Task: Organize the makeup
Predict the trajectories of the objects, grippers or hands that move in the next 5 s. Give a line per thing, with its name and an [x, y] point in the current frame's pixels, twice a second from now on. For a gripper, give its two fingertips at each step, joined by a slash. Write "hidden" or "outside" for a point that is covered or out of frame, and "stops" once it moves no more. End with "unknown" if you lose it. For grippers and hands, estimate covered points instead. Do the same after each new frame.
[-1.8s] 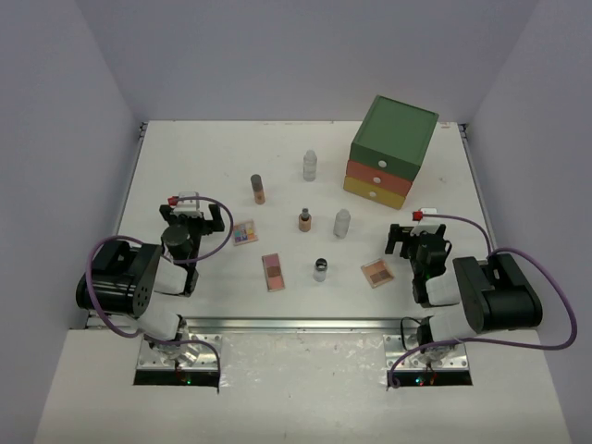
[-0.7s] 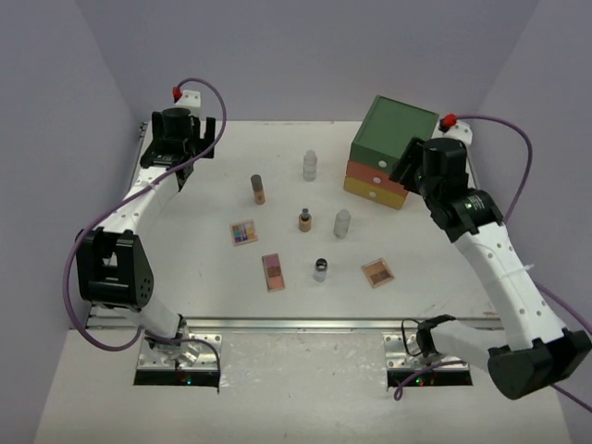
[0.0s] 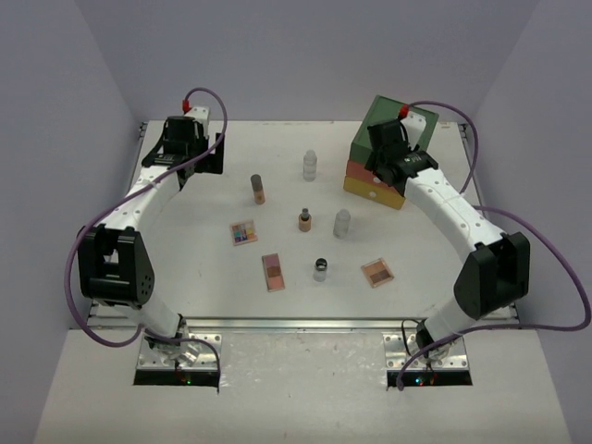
green drawer: [392, 142] [392, 142] [393, 140] [394, 139] [394, 139] [395, 138] [395, 137] [392, 144] [386, 160] [382, 170] [381, 172]
robot's right gripper: [378, 163]/[392, 169] [380, 161]/[389, 166] [380, 172]/[380, 172] [369, 180]/[378, 184] [379, 164]/[392, 169] [378, 157]/[388, 160] [385, 157]/[388, 158] [383, 164]/[386, 166] [373, 184]/[376, 185] [366, 195]/[374, 197] [337, 196]/[369, 191]

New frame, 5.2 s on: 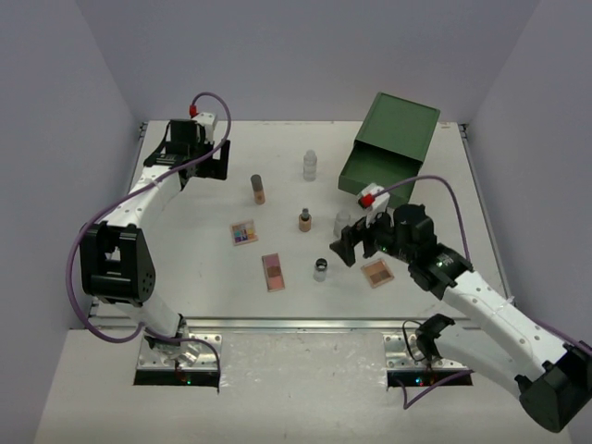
clear bottle with dark metallic cap: [320, 270] [320, 270] [320, 270] [347, 202] [374, 146] [395, 175] hidden hidden hidden hidden hidden
robot's left gripper: [194, 164]/[225, 171] [192, 159]/[223, 166] [190, 165]/[221, 173] [189, 168]/[220, 175] [190, 168]/[221, 176] [190, 168]/[221, 176] [190, 168]/[221, 176] [234, 138]/[260, 150] [296, 154]/[317, 172] [302, 154]/[320, 171] [310, 154]/[317, 160]
robot's right gripper: [330, 245]/[353, 226] [322, 287]/[336, 261] [311, 269]/[316, 261] [305, 199]/[312, 190] [368, 135]/[379, 130] [384, 169]/[393, 162] [375, 179]/[393, 162] [363, 161]/[392, 144] [367, 183]/[399, 167] [370, 188]/[403, 173] [373, 189]/[405, 174]

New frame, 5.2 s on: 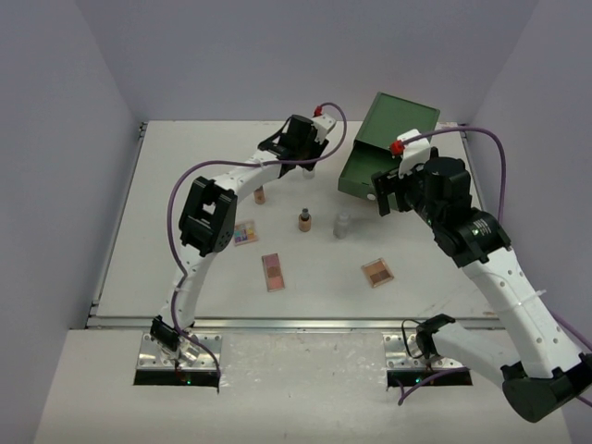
clear plastic bottle: [309, 165] [303, 108] [360, 114] [391, 155] [394, 164] [389, 171] [385, 170] [375, 177] stops
robot's left gripper: [309, 153]/[316, 159] [296, 88]/[306, 91] [351, 104]/[358, 107] [392, 148]/[399, 152] [389, 151]/[397, 155] [383, 158]/[391, 163] [378, 153]/[389, 160] [368, 149]/[383, 159] [370, 100]/[391, 116] [251, 81]/[279, 94] [233, 111]/[262, 122]
robot's right gripper: [376, 189]/[409, 174] [386, 184]/[422, 176] [404, 180]/[443, 178] [412, 185]/[452, 186] [415, 193]/[455, 194] [413, 196]/[453, 196] [414, 196]/[454, 196] [412, 196]/[452, 195] [364, 221]/[390, 201] [336, 260]/[358, 245] [336, 237]/[360, 230]

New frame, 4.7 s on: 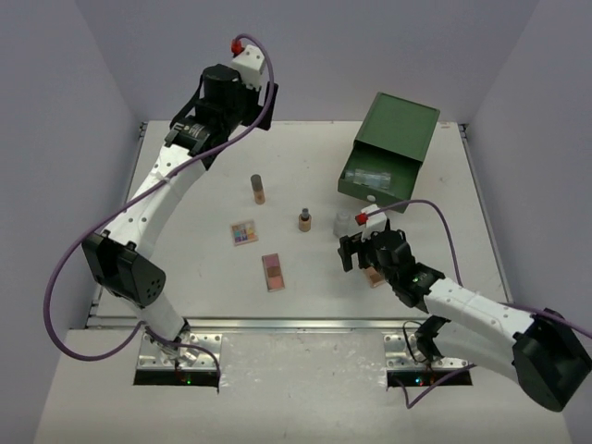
clear plastic bottle: [341, 224] [341, 224] [340, 223] [344, 218] [359, 170] hidden hidden [375, 166] stops
robot's left gripper: [242, 95]/[270, 107] [232, 111]/[261, 122] [230, 115]/[259, 127] [226, 115]/[256, 126] [226, 109]/[256, 121] [218, 110]/[250, 122] [216, 113]/[249, 125] [216, 113]/[248, 126] [216, 115]/[248, 128] [216, 118]/[249, 131] [213, 121]/[247, 133]
robot's right gripper: [338, 250]/[363, 239] [335, 236]/[357, 230] [332, 223]/[342, 221] [329, 228]/[338, 220] [356, 141]/[369, 130] [372, 151]/[380, 140] [375, 170]/[383, 154] [373, 163]/[388, 141] [378, 191]/[388, 191] [364, 214]/[374, 217] [370, 201]/[380, 205]

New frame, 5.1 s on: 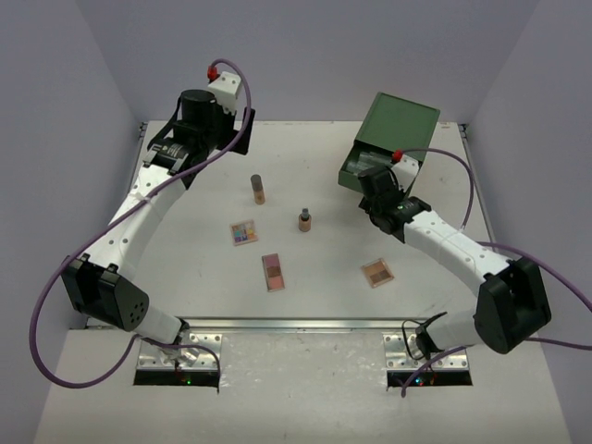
green drawer: [382, 167] [388, 153] [394, 140] [395, 137] stops
red drawer: hidden hidden [389, 154] [389, 154] [389, 154] [389, 154] [389, 154] [390, 153] [391, 152] [389, 157] [382, 173]
robot's right gripper: [371, 198]/[381, 203] [385, 176]/[395, 182] [391, 168]/[400, 175] [396, 166]/[406, 174] [395, 172]/[406, 179] [381, 179]/[396, 186] [377, 166]/[391, 171] [380, 170]/[390, 175] [379, 171]/[388, 174] [381, 171]/[385, 172] [371, 192]/[375, 193]

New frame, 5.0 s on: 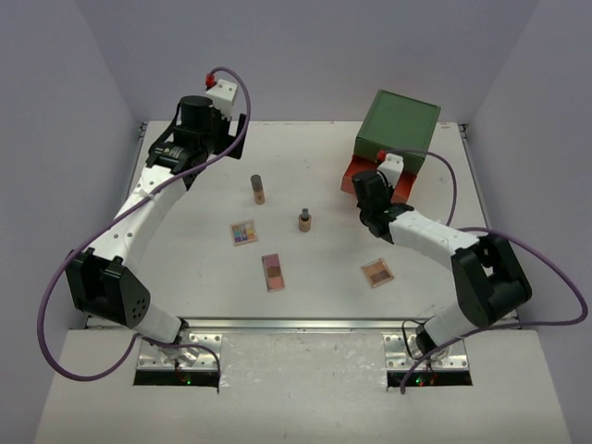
red drawer: [382, 173] [377, 187] [377, 187] [377, 187] [377, 187] [377, 187] [376, 189] stops
square brown eyeshadow palette: [377, 273] [377, 273] [377, 273] [377, 273] [377, 273] [376, 273] [361, 268] [357, 248] [360, 213] [363, 184] [362, 192]
robot's left gripper: [204, 127]/[238, 140] [207, 132]/[240, 145] [209, 140]/[241, 153] [209, 141]/[241, 154] [209, 142]/[240, 156] [208, 142]/[240, 156] [206, 142]/[238, 156] [206, 142]/[238, 156] [206, 144]/[237, 159] [208, 164]/[237, 181] [219, 196]/[238, 221]
robot's right gripper: [370, 194]/[374, 195] [363, 213]/[373, 216] [346, 219]/[372, 216] [358, 277]/[385, 263] [364, 286]/[393, 275] [359, 278]/[386, 272] [357, 278]/[375, 271] [335, 210]/[355, 207] [357, 167]/[376, 175] [354, 181]/[373, 189] [348, 172]/[376, 184]

